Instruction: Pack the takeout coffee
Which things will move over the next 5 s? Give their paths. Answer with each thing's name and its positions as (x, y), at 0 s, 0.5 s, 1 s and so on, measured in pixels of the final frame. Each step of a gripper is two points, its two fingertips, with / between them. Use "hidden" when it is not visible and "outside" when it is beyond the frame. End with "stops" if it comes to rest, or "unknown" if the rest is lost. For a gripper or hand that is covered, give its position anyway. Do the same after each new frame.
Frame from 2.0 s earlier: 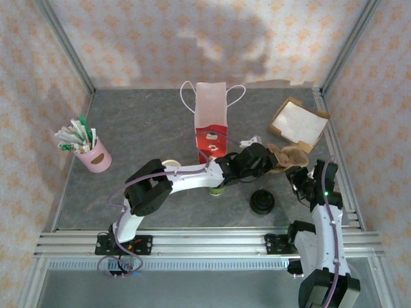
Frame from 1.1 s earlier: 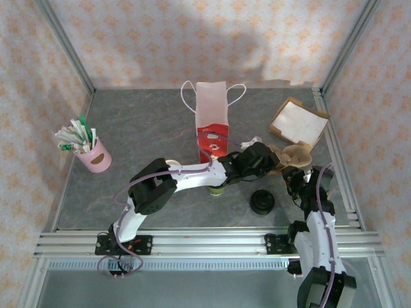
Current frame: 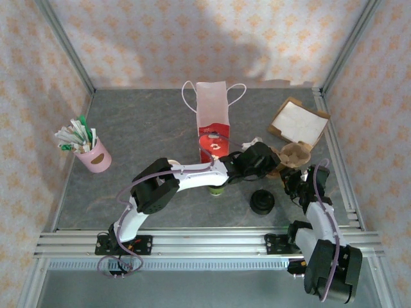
red and white paper bag: (213, 123) (214, 122) (214, 122) (214, 121) (215, 119) (215, 119) (215, 117) (215, 117) stops
brown pulp cup carrier: (286, 157) (283, 157) (281, 156) (279, 155) stops
brown pulp cup carrier: (286, 159) (283, 158) (281, 158) (279, 157) stops
robot's left gripper: (279, 159)/(279, 159) (281, 157)/(281, 157) (281, 156)/(281, 156) (284, 153)/(284, 153) (284, 150)/(284, 150) (286, 148)/(286, 148) (286, 147)/(286, 147) (286, 144)/(286, 144) (289, 142)/(289, 142) (289, 138)/(289, 138) (289, 136)/(289, 136)

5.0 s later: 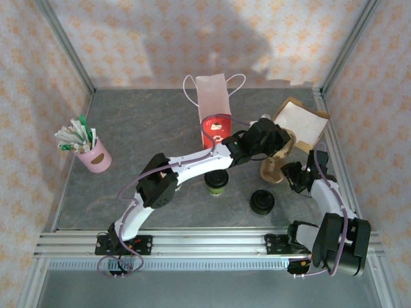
brown pulp cup carrier: (278, 155) (278, 152) (277, 149) (280, 149) (278, 148) (270, 148) (262, 150) (258, 153) stops
brown pulp cup carrier: (278, 157) (278, 154) (277, 151) (280, 151) (279, 151) (276, 150) stops
robot's left gripper: (289, 136)/(289, 136) (288, 134)/(288, 134) (291, 131)/(291, 131) (295, 131)/(295, 131) (291, 142)/(292, 141) (284, 146)/(291, 141) (281, 147)/(289, 141) (274, 142)/(287, 138) (233, 132)/(251, 130) (193, 147)/(212, 142) (187, 146)/(206, 141)
robot's right gripper: (283, 171)/(287, 179) (288, 158)/(292, 168) (291, 155)/(295, 164) (301, 161)/(306, 173) (304, 164)/(310, 176) (305, 159)/(311, 172) (302, 156)/(307, 169) (287, 148)/(294, 158) (263, 145)/(274, 150) (254, 148)/(269, 150) (252, 153)/(266, 154)

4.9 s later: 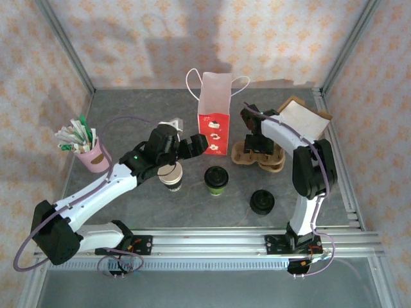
brown pulp cup carrier: (258, 153) (258, 153) (257, 147) (257, 140) (261, 129) (252, 122) (246, 132) (244, 136) stops
robot's left gripper: (187, 146)/(206, 141) (187, 145)/(206, 140) (187, 145)/(206, 139) (177, 145)/(195, 138) (170, 145)/(188, 136) (168, 147)/(185, 138) (168, 148)/(185, 138) (166, 148)/(183, 139) (159, 147)/(176, 137) stops
robot's right gripper: (252, 153)/(266, 154) (254, 155)/(264, 155) (256, 151)/(266, 152) (250, 140)/(260, 141) (257, 124)/(266, 128) (247, 116)/(253, 124) (241, 129)/(244, 139) (239, 122)/(250, 136) (244, 132)/(256, 135) (242, 135)/(252, 137) (240, 137)/(249, 137)

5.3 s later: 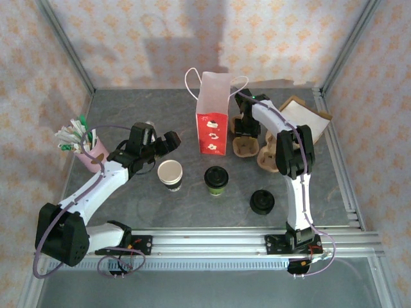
brown pulp cup carrier: (244, 137) (244, 136) (243, 134) (244, 133) (245, 128) (252, 110) (259, 92) (266, 71) (246, 78) (232, 79) (223, 83)
robot's left gripper: (159, 150)/(177, 140) (159, 150)/(177, 139) (159, 150)/(177, 140) (159, 149)/(177, 138) (159, 149)/(177, 138) (159, 142)/(176, 131) (168, 126)/(181, 116) (182, 134)/(195, 125) (189, 142)/(203, 134) (168, 99)/(181, 89) (178, 102)/(190, 93)
robot's right gripper: (240, 137)/(249, 138) (239, 135)/(248, 135) (240, 137)/(246, 137) (240, 136)/(245, 136) (243, 134)/(248, 135) (244, 133)/(250, 134) (252, 116)/(259, 117) (264, 75)/(272, 77) (242, 80)/(250, 82) (224, 81)/(231, 82) (217, 86)/(224, 87)

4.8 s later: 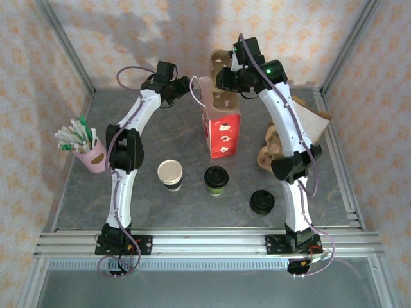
brown pulp cup carrier: (224, 80) (221, 88) (223, 92) (222, 92) (222, 93) (222, 94) (222, 103) (224, 120) (224, 122) stops
robot's left gripper: (176, 95)/(189, 86) (179, 103)/(192, 94) (184, 107)/(197, 99) (185, 108)/(198, 99) (186, 108)/(199, 100) (186, 108)/(199, 100) (186, 108)/(199, 100) (186, 108)/(199, 100) (181, 110)/(195, 101) (171, 115)/(185, 106) (181, 122)/(194, 115)
robot's right gripper: (218, 83)/(225, 84) (216, 90)/(223, 91) (219, 95)/(226, 96) (218, 98)/(225, 98) (218, 93)/(224, 93) (219, 95)/(226, 95) (220, 104)/(226, 103) (220, 109)/(226, 109) (219, 109)/(227, 108) (222, 99)/(232, 99) (221, 119)/(229, 118)

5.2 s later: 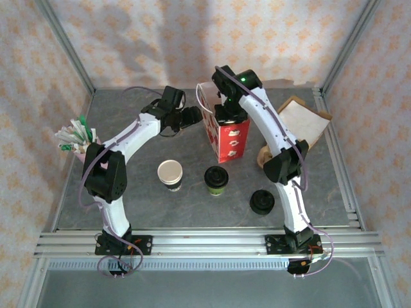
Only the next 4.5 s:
red and white paper bag: (224, 121) (233, 131) (236, 133) stops
brown pulp cup carrier: (224, 126) (233, 138) (236, 140) (236, 140) (236, 140) (236, 140) (236, 140) hidden hidden hidden
robot's left gripper: (186, 123)/(199, 117) (190, 120)/(204, 114) (177, 123)/(193, 117) (156, 142)/(177, 136) (153, 151)/(175, 145) (153, 151)/(174, 145) (151, 152)/(173, 145) stops
robot's right gripper: (222, 125)/(230, 125) (233, 136)/(242, 135) (233, 124)/(255, 123) (250, 148)/(275, 149) (236, 166)/(260, 164) (216, 171)/(241, 162) (207, 182)/(227, 171) (209, 180)/(228, 171) stops

